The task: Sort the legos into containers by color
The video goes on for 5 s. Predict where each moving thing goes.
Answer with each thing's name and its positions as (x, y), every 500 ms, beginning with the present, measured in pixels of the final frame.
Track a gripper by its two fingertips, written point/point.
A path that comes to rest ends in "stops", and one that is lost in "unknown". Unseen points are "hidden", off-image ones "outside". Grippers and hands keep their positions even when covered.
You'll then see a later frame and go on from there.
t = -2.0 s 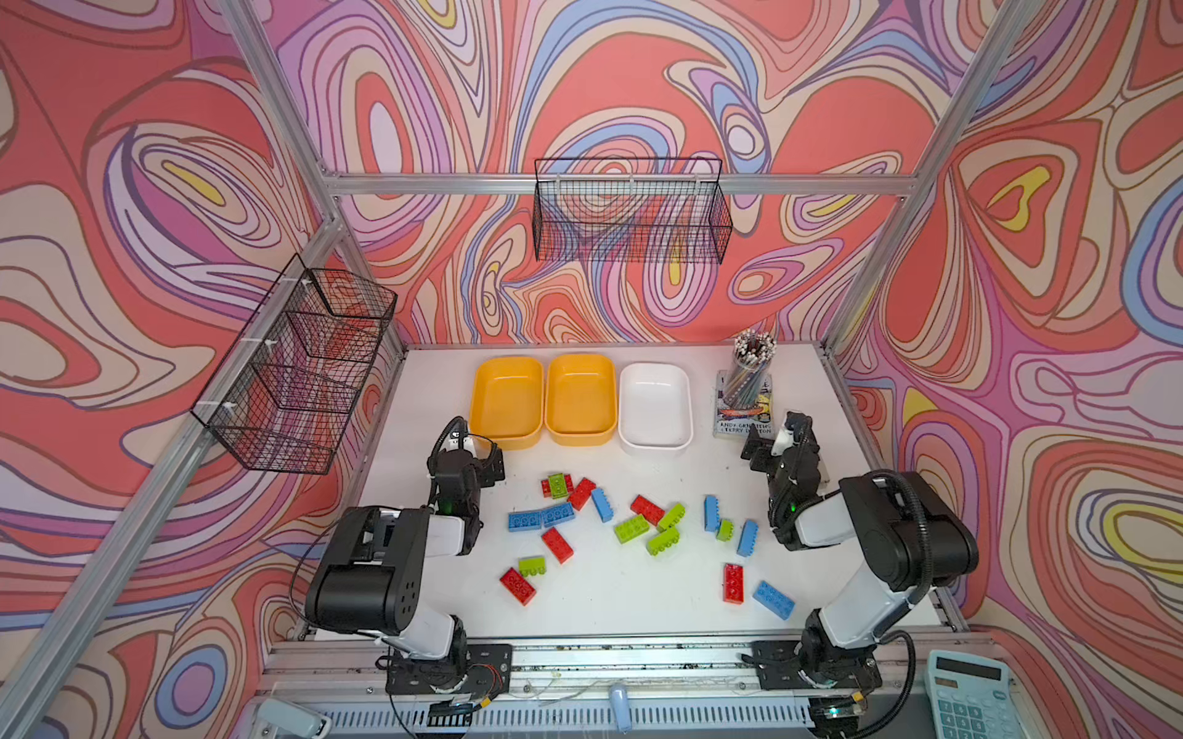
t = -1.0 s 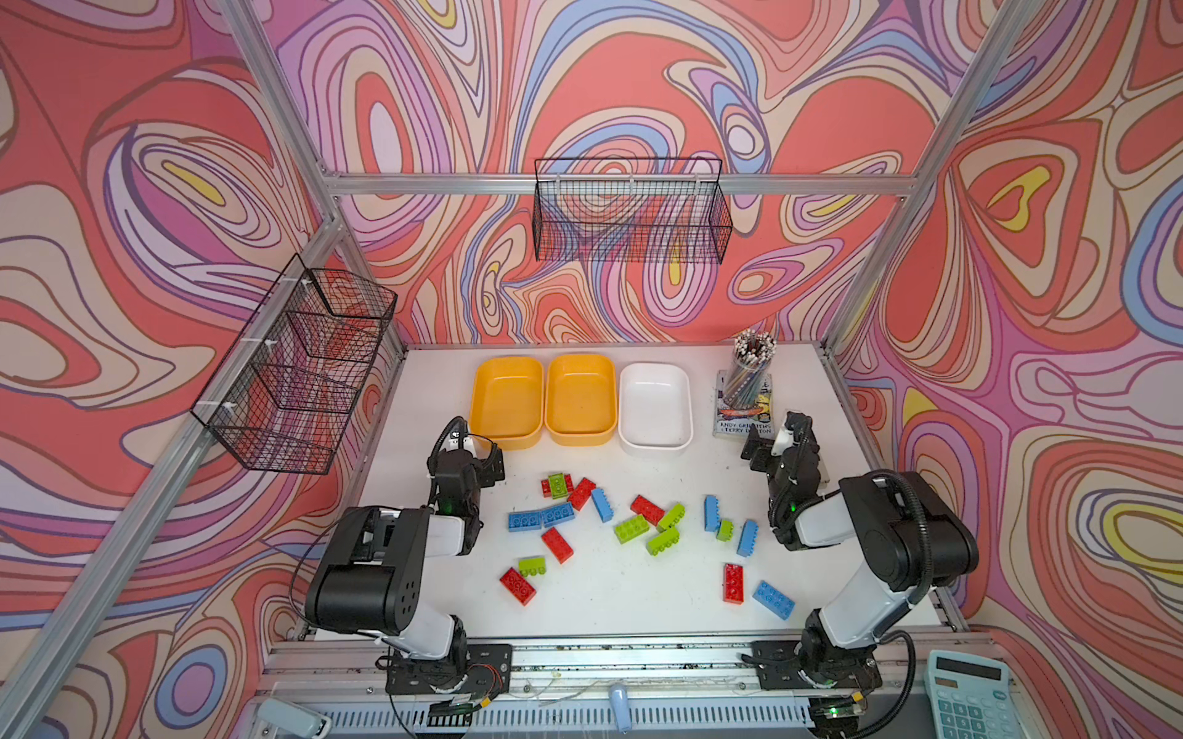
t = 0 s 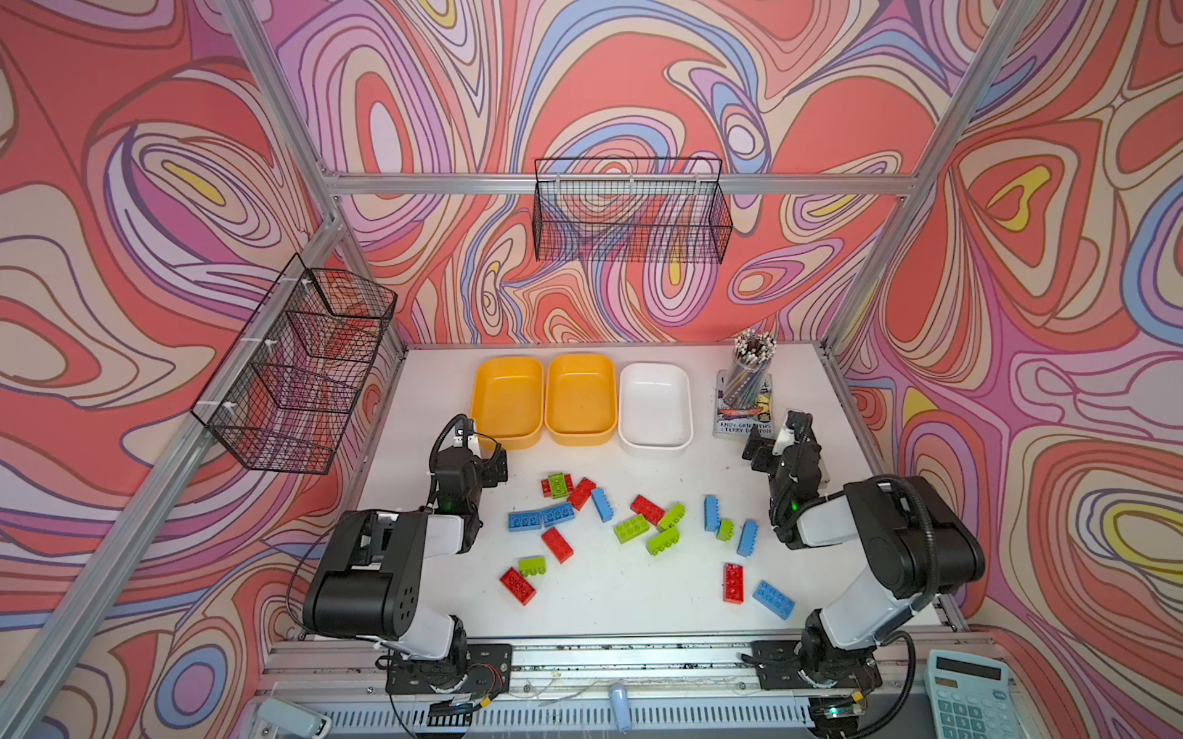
blue lego brick: (712, 512) (712, 512) (712, 512) (712, 512) (712, 512) (712, 512) (712, 512) (715, 515) (684, 447) (649, 412) (636, 403)
robot's left gripper: (456, 448)/(499, 446) (454, 402)/(502, 400) (533, 401)/(578, 411) (536, 385)/(582, 395) (527, 399)/(574, 406) (518, 414)/(565, 421) (511, 431)/(559, 436) (516, 434)/(563, 439) (537, 415)/(582, 423) (548, 398)/(593, 406) (556, 388)/(600, 395)
robot's right gripper: (754, 427)/(796, 434) (770, 392)/(809, 403) (744, 439)/(781, 446) (742, 443)/(778, 450) (736, 451)/(770, 457) (710, 471)/(739, 474) (701, 499)/(725, 501) (707, 506)/(715, 507) (678, 432)/(686, 432) (642, 400)/(649, 400) (636, 390)/(657, 392)

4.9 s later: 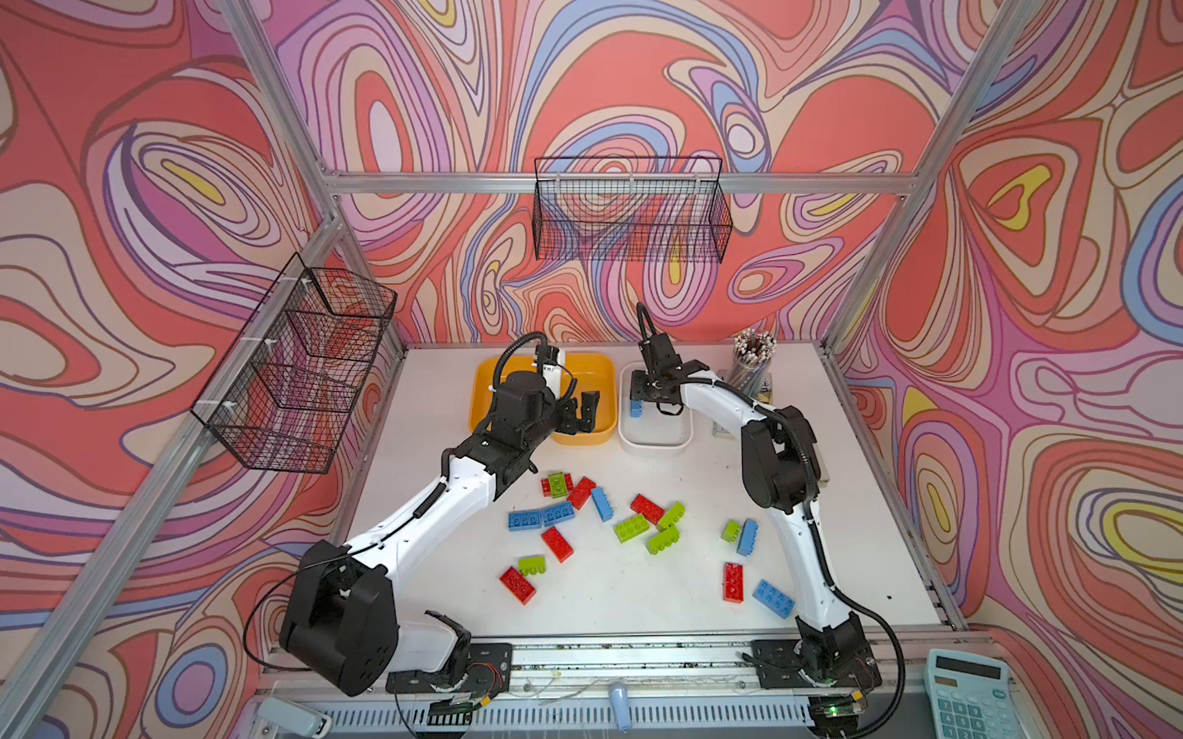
blue lego brick: (747, 538) (747, 538) (747, 538) (745, 534) (736, 504) (709, 458) (666, 409) (654, 410) stops
robot's left gripper: (555, 388)/(599, 396) (579, 404)/(621, 416) (616, 424)/(657, 443) (619, 423)/(661, 443) (618, 423)/(660, 443) (613, 422)/(655, 442) (584, 413)/(628, 429) (580, 408)/(624, 423) (599, 424)/(641, 440) stops
robot's right gripper: (633, 389)/(653, 391) (688, 419)/(711, 424) (744, 507)/(765, 516) (744, 518)/(762, 527) (744, 530)/(753, 535) (705, 436)/(713, 440) (661, 401)/(669, 403) (661, 394)/(680, 399) (722, 466)/(764, 485) (757, 535)/(802, 567) (757, 562)/(799, 599)

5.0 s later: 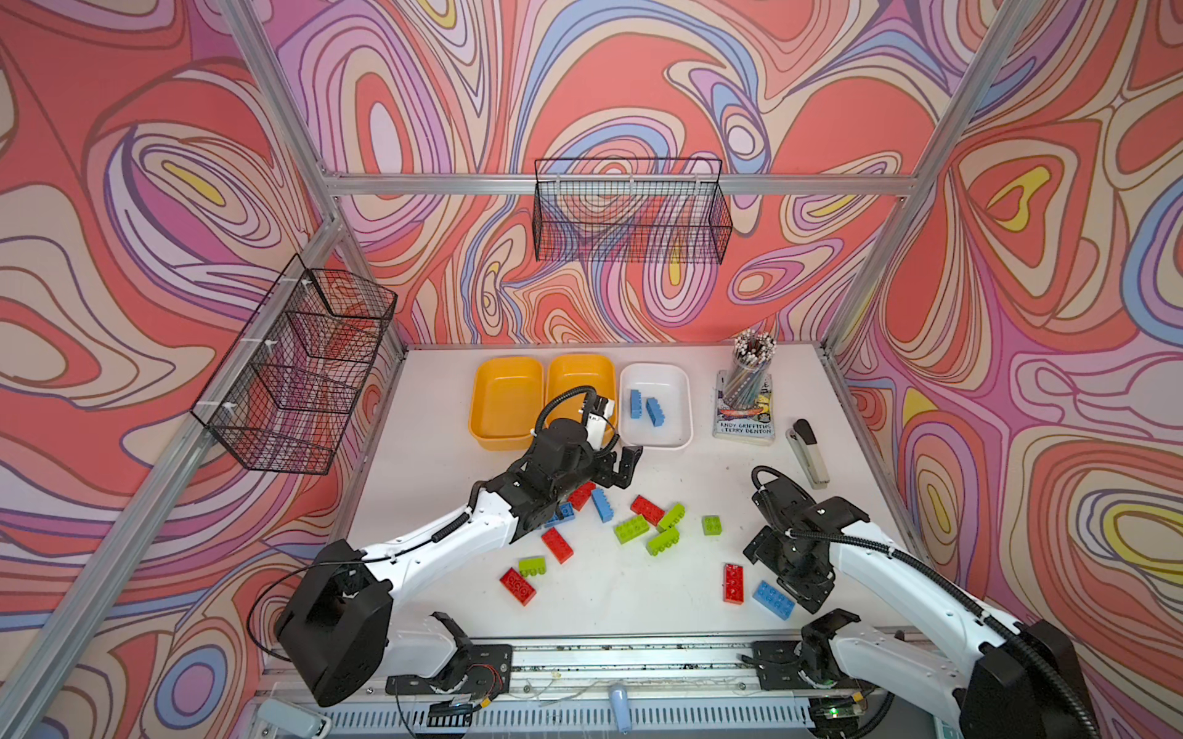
wide blue lego brick: (773, 599) (770, 597) (765, 596) (754, 592) (742, 560) (689, 453) (663, 408) (656, 391) stops
robot's left gripper: (600, 432)/(642, 449) (593, 435)/(636, 452) (589, 440)/(632, 457) (585, 441)/(628, 457) (581, 440)/(625, 456) (570, 421)/(614, 433) (558, 402)/(602, 406) (551, 424)/(596, 422) (574, 469)/(617, 466) (580, 504)/(615, 496) (588, 506)/(615, 497)
robot's right gripper: (757, 562)/(799, 599) (751, 569)/(790, 606) (746, 573)/(784, 608) (742, 580)/(768, 603) (733, 558)/(760, 580) (677, 443)/(703, 457) (640, 392)/(664, 400) (641, 376)/(676, 387) (668, 399)/(708, 410) (690, 425)/(732, 436) (697, 424)/(741, 435)

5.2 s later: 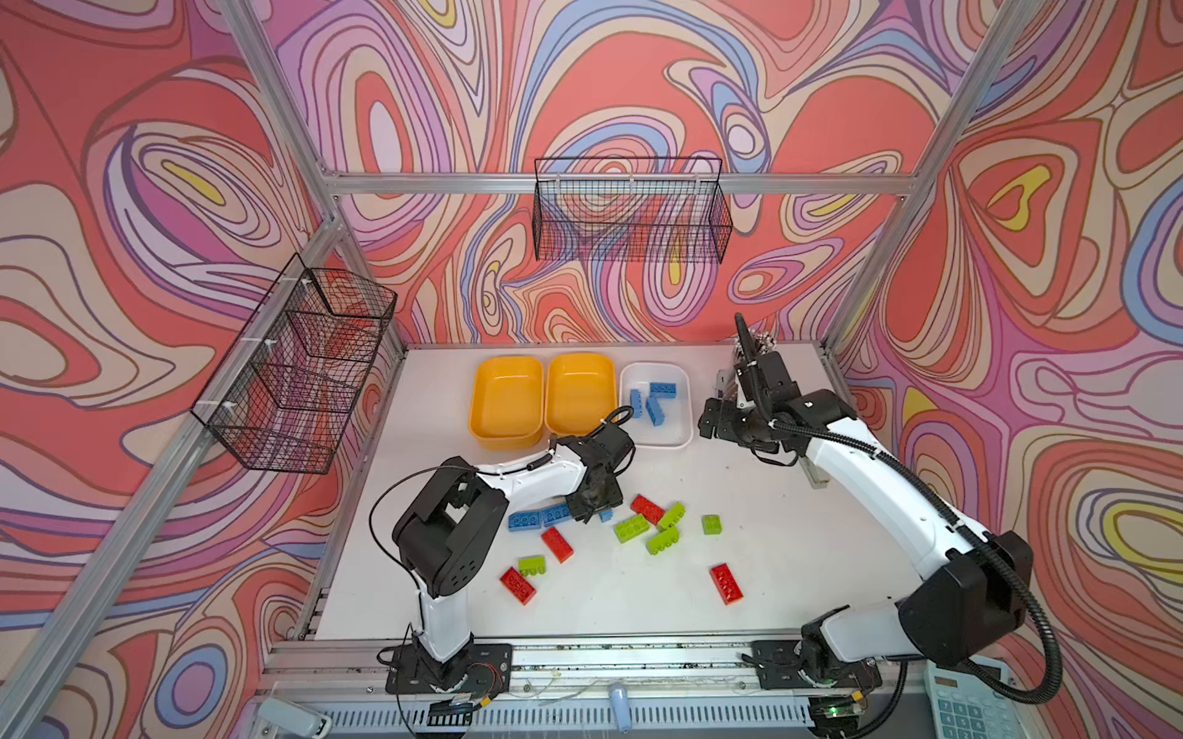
blue lego brick: (603, 506) (602, 501) (612, 464) (634, 420) (641, 422) (649, 426) stops
robot's left gripper: (588, 512)/(610, 503) (595, 511)/(604, 508) (609, 453)/(620, 451) (623, 422)/(634, 420) (635, 417)/(645, 414) (630, 412)/(658, 400) (558, 443)/(593, 434) (492, 541)/(528, 527) (501, 536)/(537, 523) (506, 536)/(541, 525) (501, 527)/(535, 518)
robot's right gripper: (700, 424)/(744, 435) (707, 427)/(751, 439) (711, 427)/(756, 439) (723, 425)/(769, 439) (727, 426)/(773, 441) (729, 417)/(776, 432) (713, 414)/(759, 425) (702, 418)/(746, 426) (706, 418)/(751, 427) (714, 422)/(759, 432) (715, 423)/(761, 433)

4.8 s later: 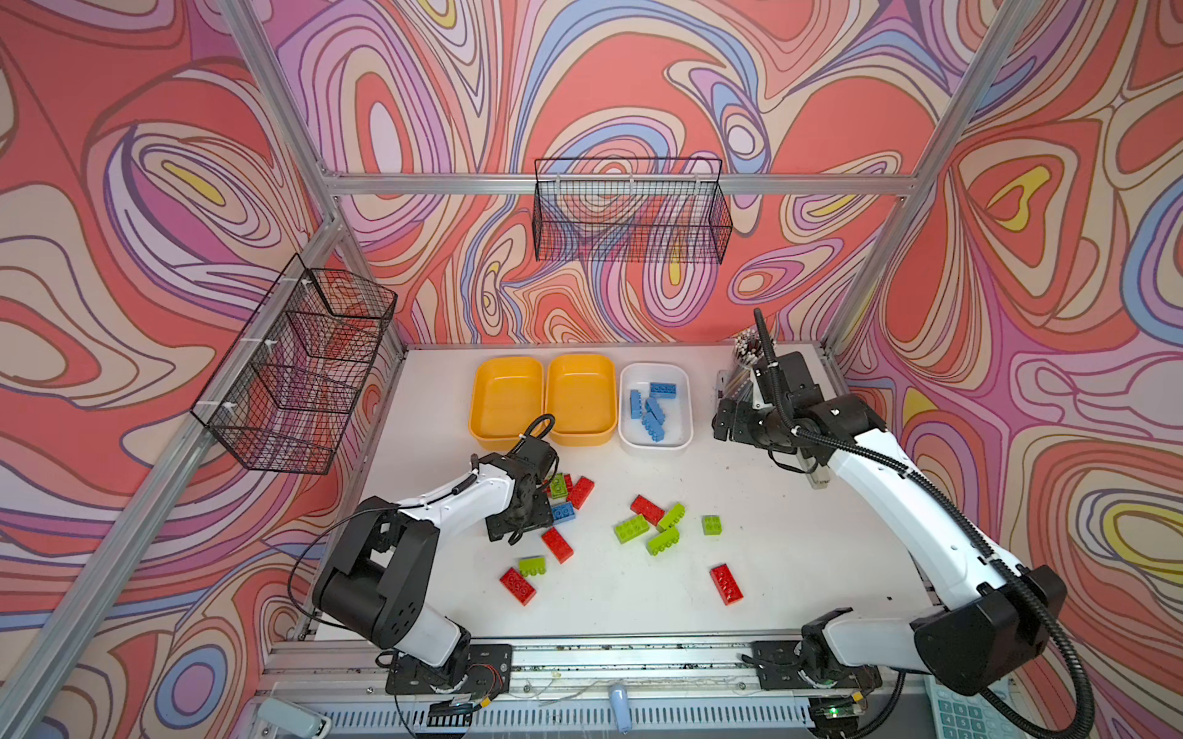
robot's left gripper: (503, 532)/(539, 521) (506, 525)/(534, 518) (506, 524)/(535, 517) (507, 519)/(537, 511) (520, 471)/(550, 463) (609, 415)/(638, 412) (635, 424)/(662, 420) (631, 417)/(669, 412) (568, 446)/(611, 438) (538, 518)/(581, 508) (541, 524)/(582, 514)
robot's right gripper: (714, 423)/(760, 432) (716, 425)/(763, 435) (717, 425)/(763, 435) (716, 425)/(763, 435) (716, 425)/(763, 436) (726, 427)/(773, 439) (740, 431)/(790, 443) (736, 426)/(786, 437) (726, 420)/(774, 430) (717, 425)/(763, 434) (721, 429)/(768, 438)

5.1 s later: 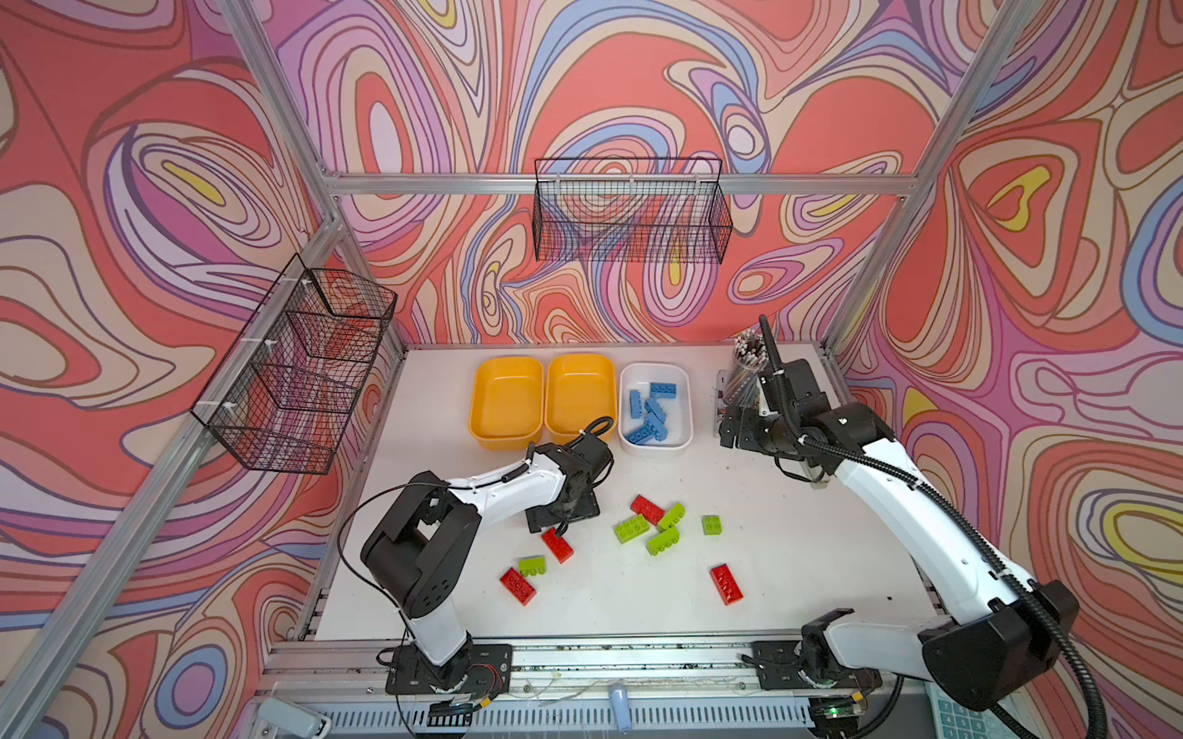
robot's left gripper: (540, 522)/(581, 511) (538, 521)/(575, 510) (542, 519)/(571, 511) (554, 482)/(584, 475) (604, 426)/(633, 421) (625, 419)/(657, 412) (613, 421)/(650, 413) (546, 470)/(584, 460) (541, 484)/(576, 471) (542, 486)/(569, 477) (551, 480)/(562, 477)
robot's right gripper: (721, 429)/(768, 438) (723, 431)/(770, 440) (721, 429)/(768, 439) (719, 429)/(767, 439) (723, 428)/(770, 437) (731, 416)/(780, 427) (729, 408)/(778, 418) (710, 407)/(756, 415) (686, 416)/(731, 421) (690, 412)/(735, 419) (683, 406)/(728, 412)

